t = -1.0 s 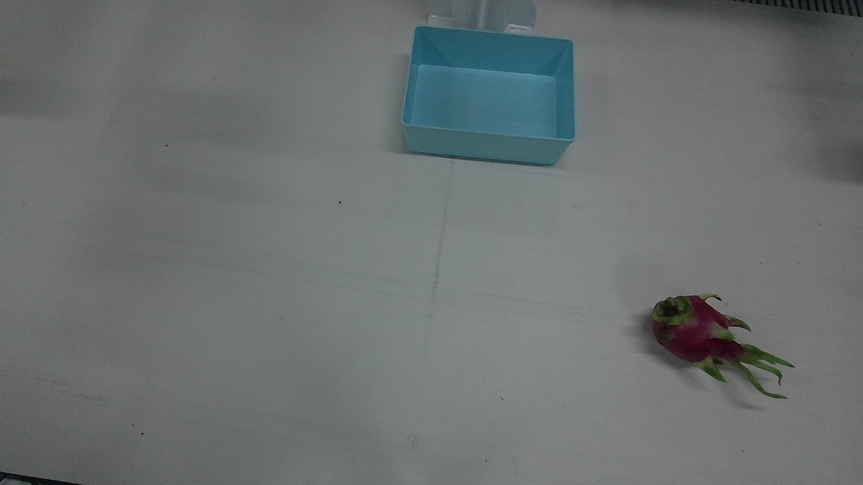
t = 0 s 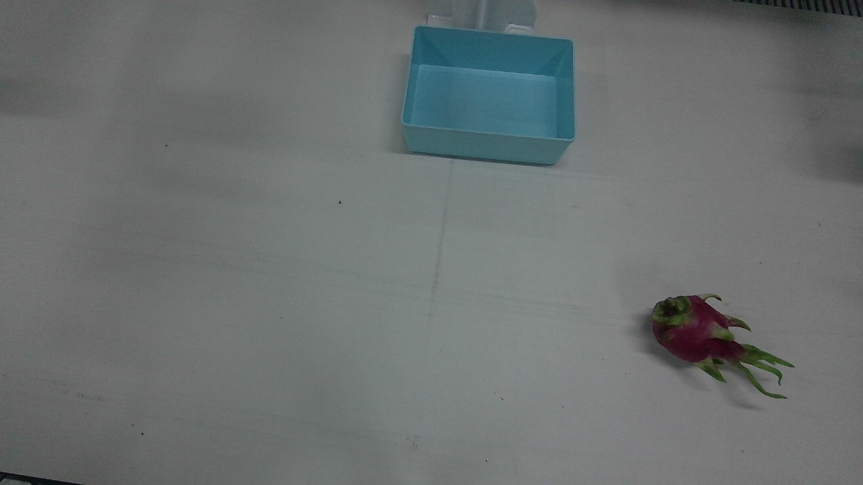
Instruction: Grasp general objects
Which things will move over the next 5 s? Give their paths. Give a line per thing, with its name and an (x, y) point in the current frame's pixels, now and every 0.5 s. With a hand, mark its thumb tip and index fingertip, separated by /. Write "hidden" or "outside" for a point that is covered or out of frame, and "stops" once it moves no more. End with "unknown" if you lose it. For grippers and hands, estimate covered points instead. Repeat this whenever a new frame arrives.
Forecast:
five-fingered robot hand: outside outside outside outside (799, 267)/(776, 348) (760, 271)/(725, 344) (722, 275)/(675, 341) (700, 279)/(654, 336) (701, 282)/(657, 336) stops

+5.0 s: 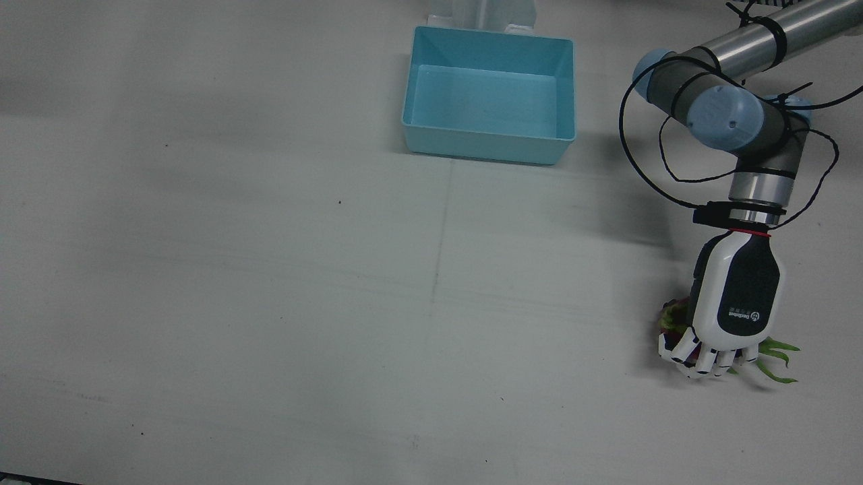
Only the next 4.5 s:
pink dragon fruit: (708, 331) (706, 310) (648, 268) (577, 221) (509, 130) (468, 46) (503, 51) (504, 61) (498, 71) (491, 81)
five-fingered robot hand: (704, 287)/(663, 337) (700, 277)/(666, 324) (654, 234)/(607, 265) (597, 183)/(534, 195) (536, 91)/(468, 92) (495, 8)/(431, 2) (530, 18)/(473, 6) (591, 71)/(543, 68) (659, 134)/(619, 144) (726, 196)/(696, 219)

